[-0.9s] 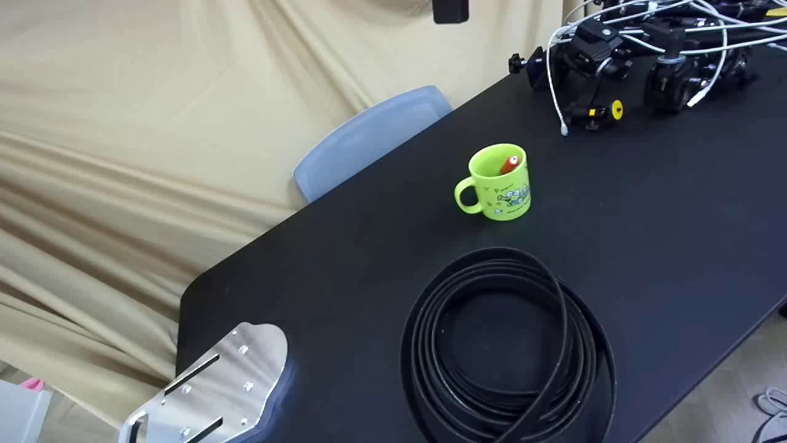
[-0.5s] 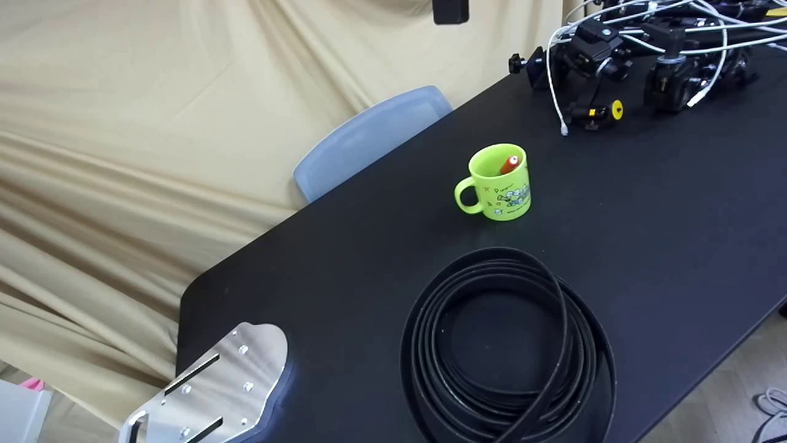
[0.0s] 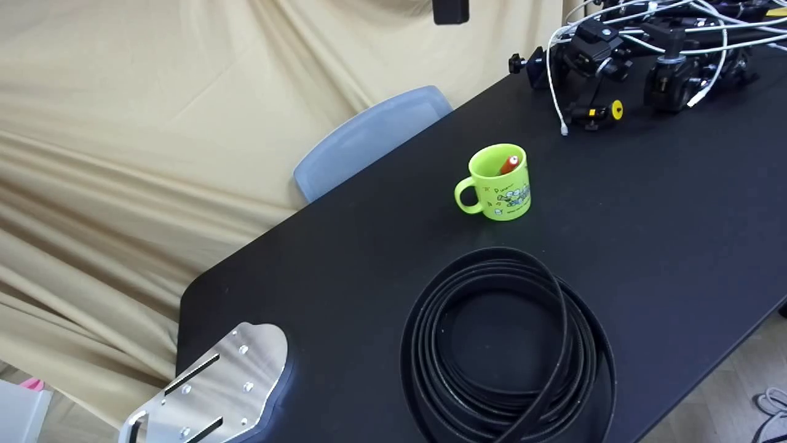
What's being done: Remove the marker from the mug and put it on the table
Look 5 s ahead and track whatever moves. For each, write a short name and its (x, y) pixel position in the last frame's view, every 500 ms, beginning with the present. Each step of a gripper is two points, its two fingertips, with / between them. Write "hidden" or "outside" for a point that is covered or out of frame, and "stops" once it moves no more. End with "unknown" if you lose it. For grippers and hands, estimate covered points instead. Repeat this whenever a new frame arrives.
marker with red cap: (498, 183) (498, 183) (498, 183) (498, 183) (498, 183) (498, 183) (499, 183) (500, 182) (502, 181) (516, 137) (531, 93)
gripper: outside/(454, 19) (530, 16)/(469, 53) (534, 61)/(492, 111) (553, 93)/(516, 145) (555, 99)/(520, 150) (552, 101)/(524, 152) (530, 117)/(505, 165) (519, 141)/(506, 168) (510, 155)/(506, 165) (514, 138)/(509, 148) (537, 66)/(530, 78)

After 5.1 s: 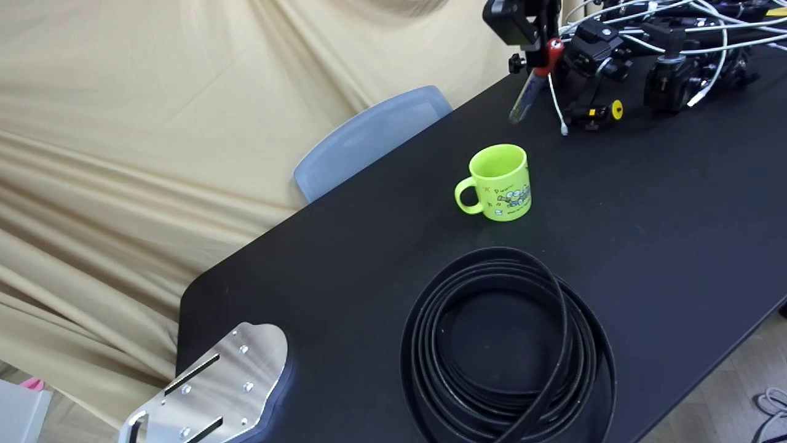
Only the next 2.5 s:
marker with red cap: (535, 81) (555, 74) (582, 90) (594, 122) (593, 130) (603, 173)
gripper: (546, 49)/(538, 61) (571, 44)/(562, 55) (601, 65)/(591, 75) (614, 101)/(605, 110) (611, 109)/(602, 117) (616, 127)/(603, 139)

